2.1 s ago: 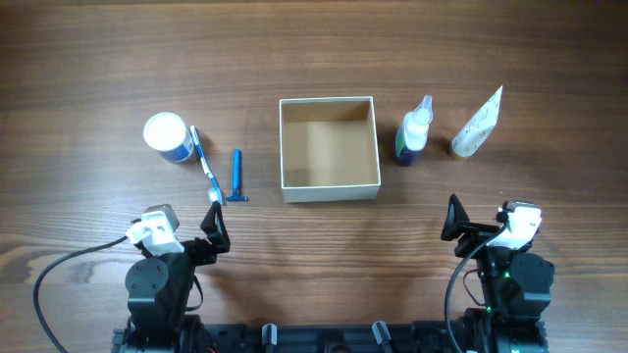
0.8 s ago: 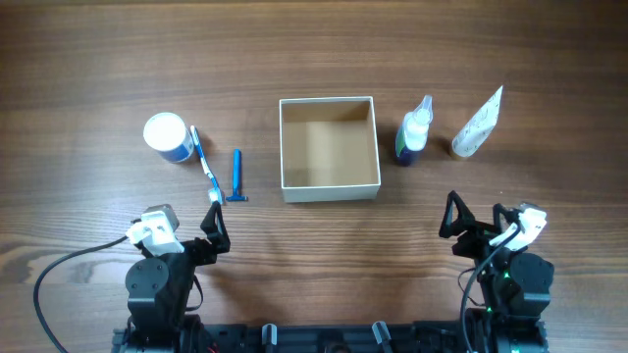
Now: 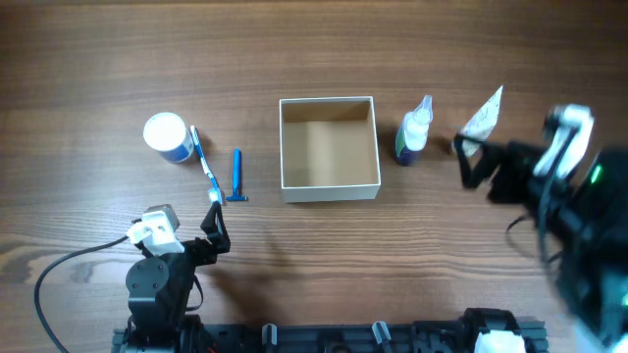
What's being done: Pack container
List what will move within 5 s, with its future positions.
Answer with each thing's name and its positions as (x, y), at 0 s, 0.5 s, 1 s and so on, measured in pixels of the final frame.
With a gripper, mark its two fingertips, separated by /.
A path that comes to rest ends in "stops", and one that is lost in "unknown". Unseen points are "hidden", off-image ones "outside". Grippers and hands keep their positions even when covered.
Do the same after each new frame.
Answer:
pump bottle with blue liquid: (413, 133) (413, 133) (413, 133) (414, 135) (414, 136) (416, 139) (381, 110) (350, 133) (358, 128) stops
robot's right gripper: (460, 136)/(509, 142) (424, 81)/(472, 92) (401, 118)/(448, 127) (408, 124)/(437, 129) (411, 128)/(429, 131) (413, 129)/(431, 131) (378, 101)/(400, 99) (344, 116)/(362, 114) (336, 105)/(384, 99) (392, 65)/(452, 66) (481, 96)/(523, 113)

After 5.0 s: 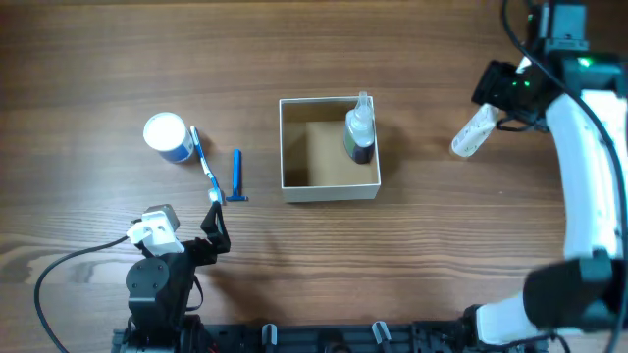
white tube: (477, 126) (477, 126) (440, 103) (391, 126) (371, 154) (364, 156) stops
robot's left gripper: (168, 212)/(215, 204) (168, 212)/(215, 204) (168, 212)/(215, 204) (168, 212)/(215, 204) (168, 212)/(215, 204) (168, 212)/(215, 204) (168, 212)/(215, 204) (168, 207)/(215, 199) (144, 190)/(196, 176) (133, 128)/(186, 113) (142, 136)/(190, 122)
robot's right gripper: (481, 96)/(523, 113) (490, 113)/(492, 114) (452, 106)/(454, 106) (386, 125)/(387, 125) (376, 141)/(378, 141) (363, 140)/(393, 137) (466, 85)/(520, 110) (497, 84)/(546, 117) stops

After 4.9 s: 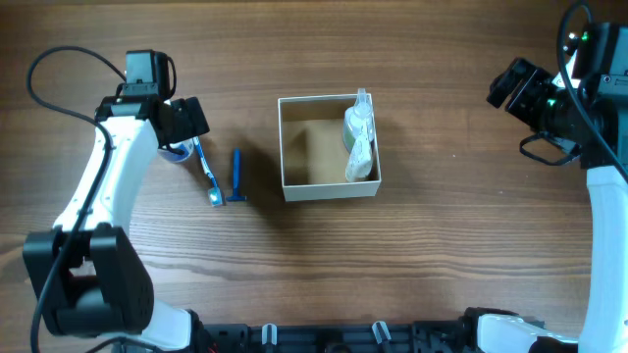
round blue and white jar: (169, 137) (169, 137) (169, 136) (170, 132) (221, 104) (300, 122) (312, 133) (315, 133) stops
robot's left gripper: (144, 136)/(193, 122) (139, 136)/(185, 121) (149, 138)/(190, 125) (152, 141)/(189, 129) (199, 95)/(244, 92) (280, 118)/(321, 124) (296, 120)/(340, 126) (279, 127)/(327, 132) (167, 134)/(217, 118) (182, 171)/(218, 158) (203, 174)/(203, 174)

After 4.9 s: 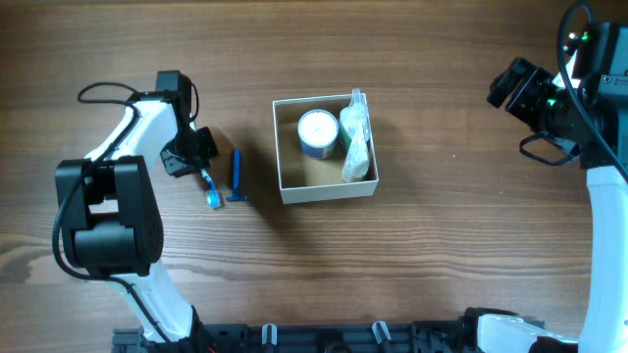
blue and white toothbrush: (204, 171) (208, 138) (275, 140) (297, 146) stops
blue razor: (237, 176) (237, 176) (237, 176) (237, 176) (237, 176) (240, 173) (259, 153) (277, 133) (294, 154) (300, 167) (299, 167)
robot's left gripper: (203, 170)/(203, 170) (204, 130)/(204, 130) (302, 117)/(303, 117) (292, 140)/(297, 140) (226, 142)/(262, 138) (220, 171)/(246, 169) (233, 175)/(234, 175) (267, 118)/(269, 118) (284, 129)/(298, 130) (220, 119)/(244, 116) (93, 164)/(153, 135)

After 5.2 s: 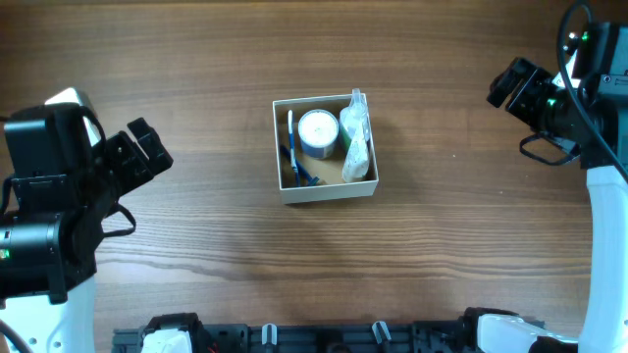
robot's left gripper: (92, 165)/(153, 136) (92, 165)/(153, 136) (92, 165)/(153, 136) (92, 165)/(153, 136) (92, 165)/(153, 136) (92, 165)/(153, 136) (90, 174)/(151, 145) (121, 191)/(177, 175) (164, 217)/(212, 210) (168, 220)/(216, 214) (168, 220)/(216, 214)
robot's right gripper: (496, 84)/(545, 117) (515, 105)/(577, 128) (480, 180)/(539, 185) (456, 205)/(508, 209) (448, 202)/(493, 210) stops

